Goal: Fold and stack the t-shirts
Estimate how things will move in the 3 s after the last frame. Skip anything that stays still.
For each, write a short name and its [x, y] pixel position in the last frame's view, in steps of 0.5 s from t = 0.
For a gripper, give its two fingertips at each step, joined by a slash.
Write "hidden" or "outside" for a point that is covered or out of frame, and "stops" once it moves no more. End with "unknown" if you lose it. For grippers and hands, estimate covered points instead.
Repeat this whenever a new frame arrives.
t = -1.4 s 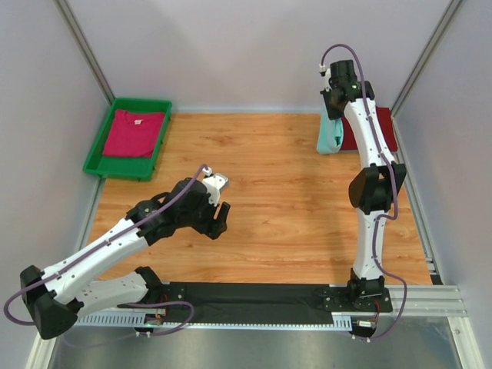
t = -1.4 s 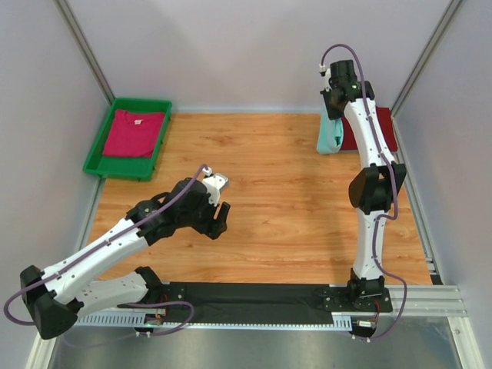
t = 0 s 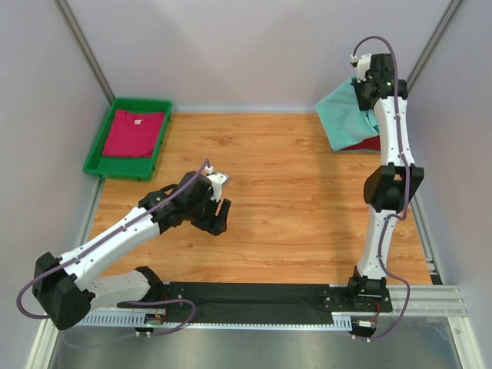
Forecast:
teal t-shirt: [347, 116] [350, 118] [353, 121] [356, 124] [358, 126] stops
robot's left gripper: [210, 220]/[226, 229] [209, 225]/[225, 233] [211, 222]/[227, 229] [216, 217]/[232, 223] [213, 222]/[230, 226] [205, 230]/[223, 231] [214, 256]/[227, 252]
robot's right gripper: [365, 106]/[365, 106] [368, 112]/[369, 112] [376, 114]/[376, 114] [380, 121]/[380, 121] [381, 126]/[403, 122] [339, 96]/[368, 96] [293, 204]/[312, 215]

